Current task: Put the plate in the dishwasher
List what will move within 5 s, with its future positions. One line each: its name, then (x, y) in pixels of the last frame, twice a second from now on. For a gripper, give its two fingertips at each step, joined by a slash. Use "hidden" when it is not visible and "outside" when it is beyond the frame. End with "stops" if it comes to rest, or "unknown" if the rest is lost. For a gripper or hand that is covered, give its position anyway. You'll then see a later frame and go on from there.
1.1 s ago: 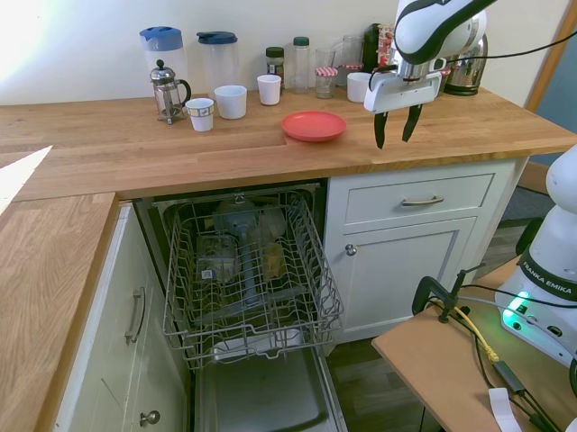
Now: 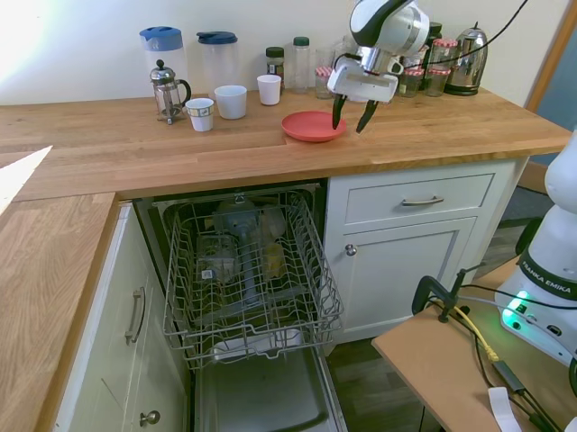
red plate: (314, 126) (313, 126) (311, 126) (310, 128) (302, 127) (284, 111) (271, 124) (252, 184) (242, 245) (242, 275) (239, 292)
gripper: (362, 128)/(339, 126) (356, 132)/(333, 125) (351, 133)/(335, 128) (347, 134)/(337, 131) (340, 127)/(339, 127) (314, 95)/(314, 95) (295, 92)/(295, 92) (268, 146)/(268, 146) (239, 217)/(239, 217) (228, 249)/(228, 249) (219, 264)/(219, 264)

